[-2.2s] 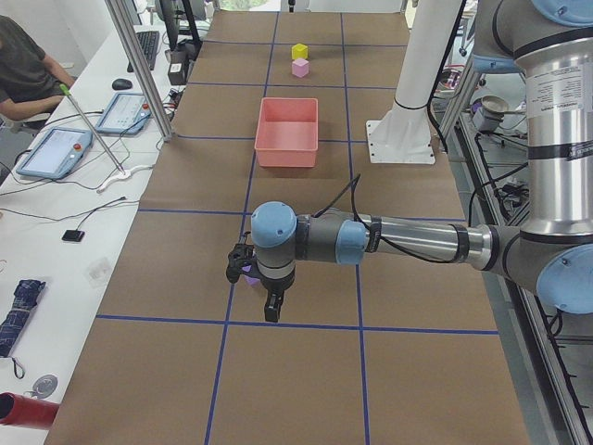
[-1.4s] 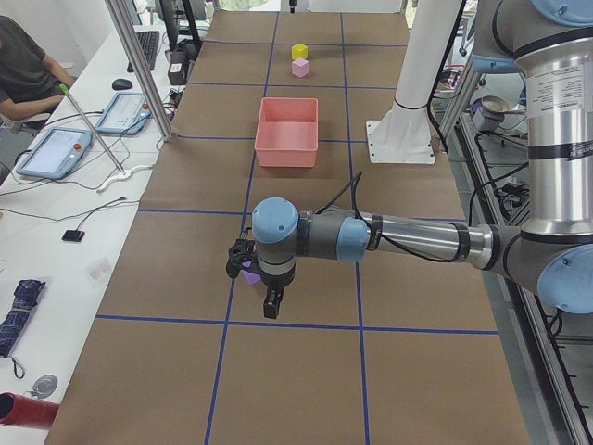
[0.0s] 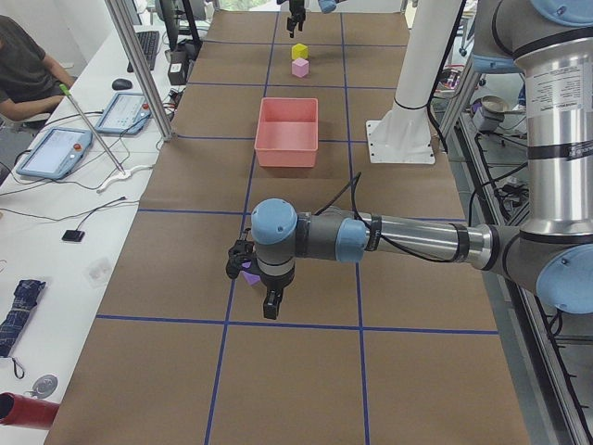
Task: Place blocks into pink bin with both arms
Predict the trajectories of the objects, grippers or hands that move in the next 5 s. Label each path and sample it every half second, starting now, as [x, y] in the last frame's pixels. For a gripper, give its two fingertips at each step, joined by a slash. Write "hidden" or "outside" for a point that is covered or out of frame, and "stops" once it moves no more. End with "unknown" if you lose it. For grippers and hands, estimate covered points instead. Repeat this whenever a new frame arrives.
yellow block: [299, 53] [299, 53] [299, 53] [299, 53] [299, 53] [296, 46] [292, 41] [291, 67] [290, 92] [291, 114] [294, 128]
robot's left gripper: [274, 313]/[283, 281] [273, 312]/[283, 280] [272, 311]/[282, 280] [271, 309]/[281, 278] [271, 308]/[281, 277] [270, 306]/[280, 275] [267, 300]/[279, 269] [267, 298]/[279, 267] [265, 293]/[276, 262] [262, 270]/[270, 242] [271, 242]/[270, 217]
robot's right gripper: [292, 37]/[299, 31] [296, 44]/[303, 37] [297, 48]/[305, 40] [295, 51]/[304, 45] [296, 52]/[305, 45] [296, 52]/[302, 47] [283, 38]/[289, 36] [271, 56]/[277, 53] [282, 88]/[289, 84] [289, 111]/[295, 106] [290, 116]/[298, 108]

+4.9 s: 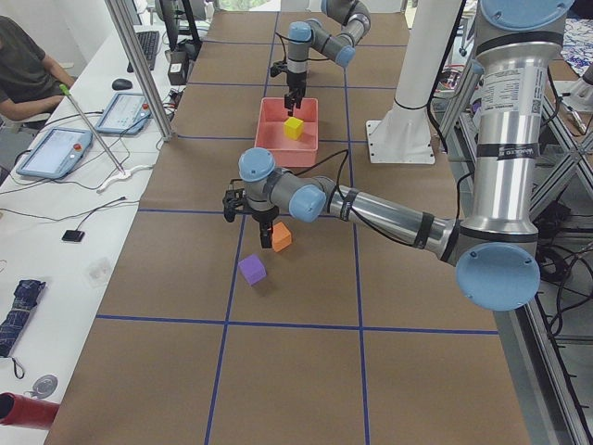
orange block: [279, 237] [279, 237] [279, 237] [279, 237] [279, 237] [277, 225] [275, 210] [281, 176] [286, 141] [289, 132] [291, 138]
robot's left gripper: [268, 247]/[269, 221] [280, 238]/[275, 216] [283, 241]/[277, 221] [281, 243]/[274, 224] [281, 246]/[274, 227] [282, 242]/[277, 228] [275, 202]/[272, 189] [279, 140]/[275, 130] [291, 128]/[286, 121] [293, 137]/[288, 129] [294, 139]/[289, 132]
robot's right gripper: [291, 116]/[297, 109] [287, 112]/[296, 103] [285, 104]/[295, 96] [285, 102]/[295, 94] [284, 100]/[294, 93] [281, 97]/[291, 89] [277, 77]/[287, 70] [276, 62]/[284, 53] [280, 56]/[286, 47] [286, 58]/[292, 49] [291, 58]/[300, 50]

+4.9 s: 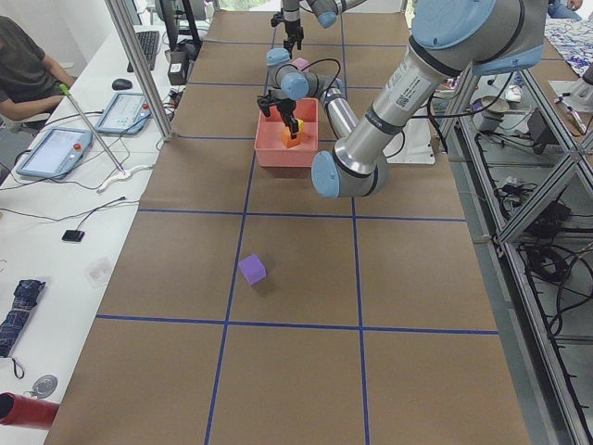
pink block: [300, 68] [300, 68] [300, 68] [299, 66] [296, 59] [294, 57] [294, 78] [295, 100] [303, 114] [308, 126] [307, 133]
robot's left gripper: [294, 139]/[289, 132] [294, 139]/[287, 128] [295, 137]/[287, 125] [295, 136]/[287, 124] [294, 135]/[286, 123] [290, 138]/[285, 124] [280, 159]/[278, 142] [265, 180]/[265, 160] [250, 210]/[250, 189] [245, 239]/[241, 218] [248, 270]/[240, 248]
robot's right gripper: [290, 58]/[298, 50] [294, 61]/[303, 52] [295, 66]/[303, 57] [295, 68]/[304, 59] [297, 69]/[304, 63] [285, 55]/[293, 51] [276, 63]/[285, 59] [290, 103]/[298, 99] [302, 122]/[310, 117] [305, 124]/[315, 118] [297, 112]/[309, 105]

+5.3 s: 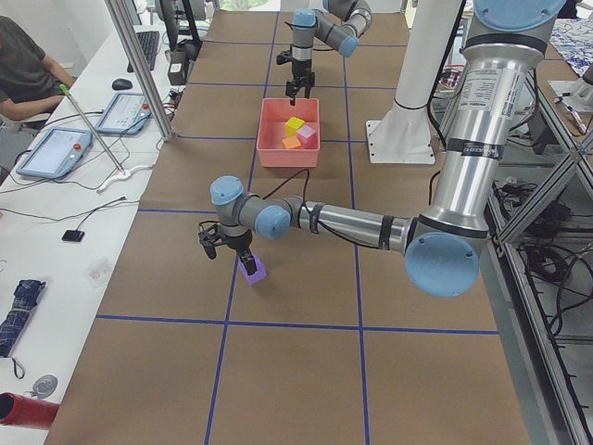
purple block: [252, 269] [252, 269] [252, 269] [247, 244] [251, 190] [259, 147] [269, 134] [276, 125] [278, 130] hidden hidden
robot's left gripper: [251, 274]/[241, 253] [256, 272]/[246, 253] [259, 279]/[249, 260] [254, 262]/[248, 249] [255, 173]/[246, 163] [285, 120]/[277, 111] [286, 123]/[280, 114] [281, 130]/[274, 122] [280, 129]/[270, 115] [282, 159]/[280, 139] [257, 232]/[264, 207]
robot's right gripper: [293, 106]/[306, 99] [292, 102]/[305, 96] [291, 100]/[305, 94] [284, 82]/[298, 78] [280, 68]/[292, 62] [279, 67]/[290, 59] [279, 68]/[290, 60] [279, 68]/[290, 60] [277, 64]/[288, 56] [278, 43]/[287, 35] [285, 16]/[291, 9]

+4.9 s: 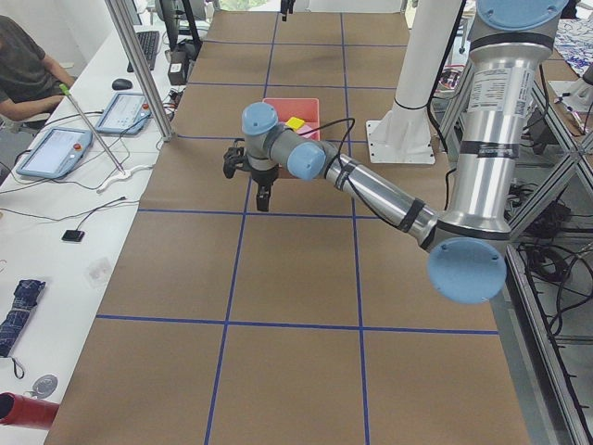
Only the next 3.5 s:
robot's left gripper: [266, 208]/[270, 184] [242, 284]/[253, 255] [246, 309]/[255, 276] [250, 317]/[258, 284] [247, 313]/[254, 279] stops
robot's right gripper: [284, 22]/[290, 14] [290, 12]/[293, 5] stops

